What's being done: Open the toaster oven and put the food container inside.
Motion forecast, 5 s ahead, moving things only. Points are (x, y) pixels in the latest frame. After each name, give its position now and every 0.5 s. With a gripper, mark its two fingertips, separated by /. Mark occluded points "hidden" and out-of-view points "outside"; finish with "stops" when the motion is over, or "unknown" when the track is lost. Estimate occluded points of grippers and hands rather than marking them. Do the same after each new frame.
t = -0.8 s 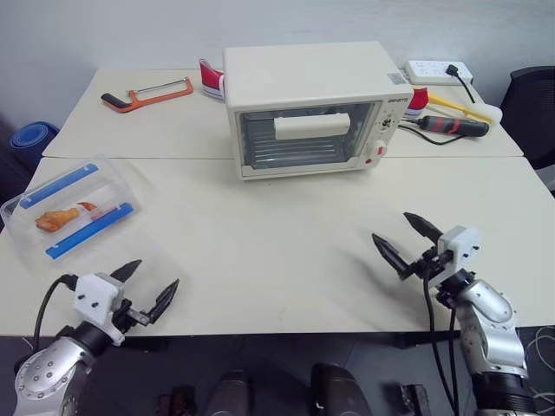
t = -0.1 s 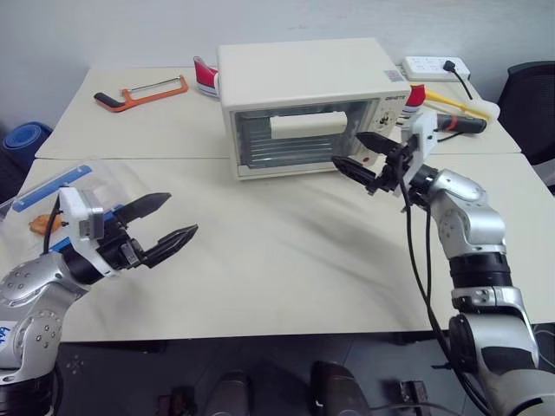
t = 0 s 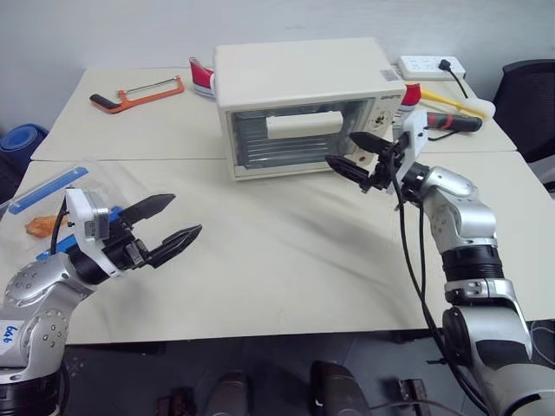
glass toaster oven door with white handle: (298, 136) (301, 156) (301, 166) (305, 182) (305, 198) (307, 202) (308, 202) (303, 202) (300, 202) (303, 202) (308, 202)
clear food container with blue clips: (59, 218) (59, 218) (56, 219) (62, 216) (65, 214) (70, 211) (70, 210) (61, 216) (92, 214) (183, 194) (251, 189)
left gripper: (175, 195)/(202, 225) (173, 185)/(195, 206) (208, 160)/(218, 170) (250, 174)/(252, 177) (251, 201)/(257, 209) (106, 236)/(110, 245) outside outside (55, 227)/(56, 232) (139, 195)/(137, 201) (208, 187)/(207, 193)
right gripper: (349, 134)/(325, 157) (339, 158)/(321, 190) (333, 170)/(318, 206) (374, 199)/(355, 233) (396, 203)/(374, 240) (344, 204)/(330, 253) (307, 220)/(300, 276) (307, 224)/(297, 278) (321, 224)/(308, 274) (349, 227)/(332, 272) (362, 227)/(339, 269)

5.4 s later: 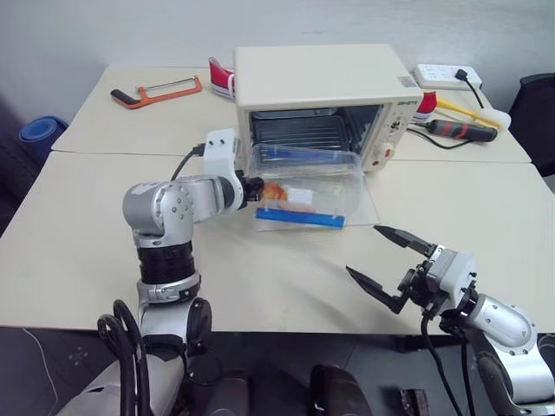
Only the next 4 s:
glass toaster oven door with white handle: (312, 203) (310, 202) (308, 201) (305, 201) (301, 201) (299, 202) (301, 187) (300, 154) (299, 136)
clear food container with blue clips: (305, 185) (305, 182) (304, 181) (300, 159) (294, 135) stops
left gripper: (263, 181)/(263, 186) (271, 196)/(272, 200) (273, 214)/(275, 218) (274, 192)/(275, 195) (259, 172)/(260, 176) (217, 201)/(225, 214) (170, 193)/(190, 218) (165, 173)/(190, 196) (155, 212)/(181, 241)
right gripper: (373, 226)/(345, 266) (358, 223)/(341, 250) (340, 220)/(335, 230) (325, 191)/(325, 194) (330, 172)/(330, 175) (352, 196)/(352, 199) (359, 191)/(359, 194) (356, 166)/(353, 178) (356, 202)/(348, 231)

